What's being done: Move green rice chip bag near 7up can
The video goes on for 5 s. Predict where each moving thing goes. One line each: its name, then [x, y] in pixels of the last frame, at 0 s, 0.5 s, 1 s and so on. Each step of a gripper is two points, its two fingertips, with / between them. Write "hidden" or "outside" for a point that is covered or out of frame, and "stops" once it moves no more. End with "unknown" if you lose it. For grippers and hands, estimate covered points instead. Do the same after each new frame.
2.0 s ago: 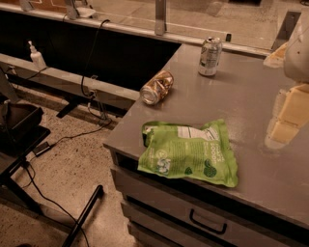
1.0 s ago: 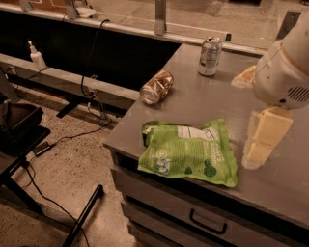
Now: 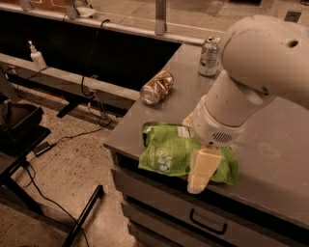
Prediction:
green rice chip bag: [188, 152] [187, 153] [188, 154] [188, 154] [196, 140] [205, 116] [209, 86] [215, 89] [231, 90] [243, 87] [251, 78]
robot gripper: [194, 191]/[183, 124] [184, 181]/[179, 139] [183, 176]/[180, 146] [183, 176]/[180, 147] [191, 159]/[188, 133] [200, 132]/[198, 109] [204, 101]/[203, 80] [209, 104]/[208, 84] [224, 103]/[224, 83] [235, 100]/[236, 81] [242, 92]/[244, 72]

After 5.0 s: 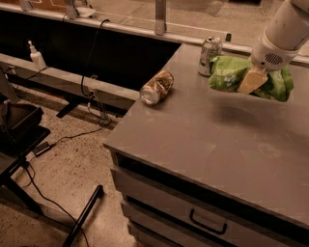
green rice chip bag: [251, 78] [259, 72] [266, 65] [265, 64] [264, 65] [256, 71] [254, 72] [251, 75] [248, 80] [246, 84] [246, 86]
robot gripper: [242, 92]/[244, 72] [250, 85]/[253, 66] [256, 78]/[259, 59] [256, 78]/[259, 58] [254, 78]/[259, 59] [247, 83]/[252, 65] [245, 85]/[250, 67] [243, 87]/[248, 68] [239, 92]/[245, 69] [237, 99]/[243, 65] [237, 100]/[246, 64]

